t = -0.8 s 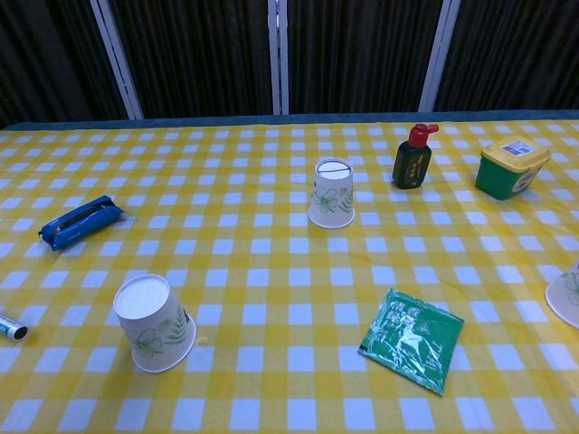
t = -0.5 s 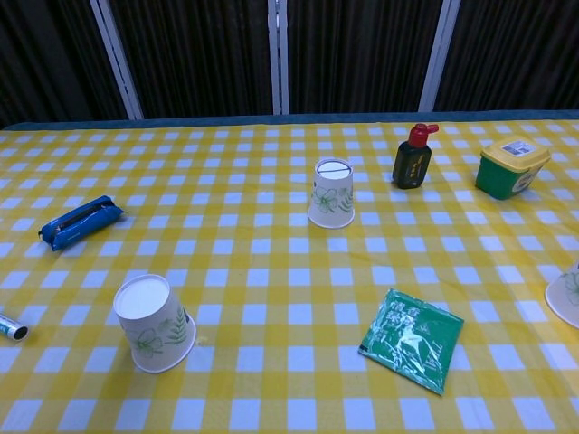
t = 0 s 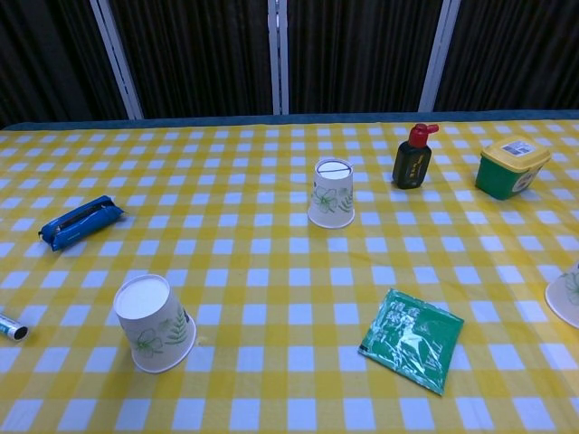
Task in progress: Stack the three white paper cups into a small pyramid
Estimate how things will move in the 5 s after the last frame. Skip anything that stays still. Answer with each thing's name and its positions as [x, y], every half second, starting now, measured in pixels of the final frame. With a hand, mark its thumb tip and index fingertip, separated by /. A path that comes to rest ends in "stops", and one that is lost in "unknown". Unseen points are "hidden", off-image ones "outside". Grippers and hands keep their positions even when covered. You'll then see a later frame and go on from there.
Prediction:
white paper cup: [156, 324] [156, 324] [159, 322] [167, 304] [189, 227] [242, 171] [270, 184] [289, 195] [291, 199] stops
left robot hand: outside [0, 287]/[66, 212] [73, 303]/[129, 248] [131, 297]/[179, 257] [154, 217]/[197, 180] [218, 157]/[252, 129] [253, 170]/[282, 145] [266, 180]/[303, 137] [204, 176]/[255, 93] [59, 174]/[103, 65] outside

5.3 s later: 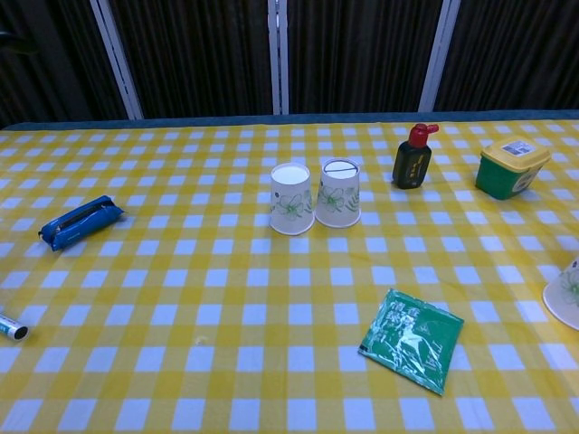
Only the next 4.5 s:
white paper cup: [575, 289] [575, 291] [574, 288] [540, 251] [456, 165] [371, 145] [327, 142] [318, 144] [322, 146] [322, 146]
right robot hand: outside outside outside outside [464, 148]/[438, 108] [392, 144]/[369, 107] [345, 140]/[325, 106] [337, 140]/[311, 100] [345, 137]/[313, 89] outside

